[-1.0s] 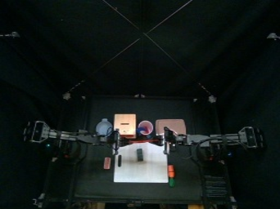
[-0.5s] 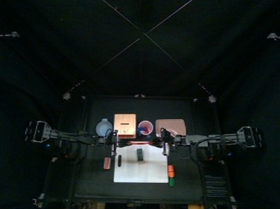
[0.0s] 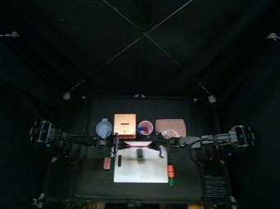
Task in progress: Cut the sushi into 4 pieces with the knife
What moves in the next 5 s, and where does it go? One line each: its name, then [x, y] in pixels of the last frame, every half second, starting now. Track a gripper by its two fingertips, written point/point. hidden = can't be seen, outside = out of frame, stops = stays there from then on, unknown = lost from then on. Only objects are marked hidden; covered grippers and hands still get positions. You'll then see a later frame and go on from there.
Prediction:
red knife: [138, 147] [137, 149] [139, 150] [140, 150] [140, 151] [140, 152] [140, 152] [140, 152] [140, 152] [139, 153] [140, 154]
robot's left gripper: [129, 148]/[129, 149] [130, 152]/[130, 153] [131, 153]/[131, 154] [132, 154]/[132, 155] [132, 154]/[131, 155] [131, 155]/[131, 156] [132, 156]/[132, 156] [132, 155]/[132, 156] [132, 155]/[132, 155] [132, 157]/[132, 158] [131, 158]/[131, 159]

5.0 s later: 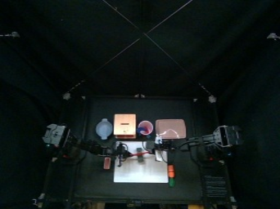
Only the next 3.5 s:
red knife: [140, 154] [140, 156] [141, 156] [141, 157] [141, 158] [141, 160] stops
robot's left gripper: [131, 158]/[131, 159] [132, 160]/[132, 160] [132, 161]/[132, 161] [132, 159]/[132, 160] [132, 161]/[132, 162] [133, 164]/[133, 165] stops
robot's right gripper: [148, 151]/[148, 150] [149, 153]/[149, 153] [149, 154]/[149, 153] [148, 154]/[148, 153] [149, 156]/[149, 155] [149, 158]/[149, 157] stops

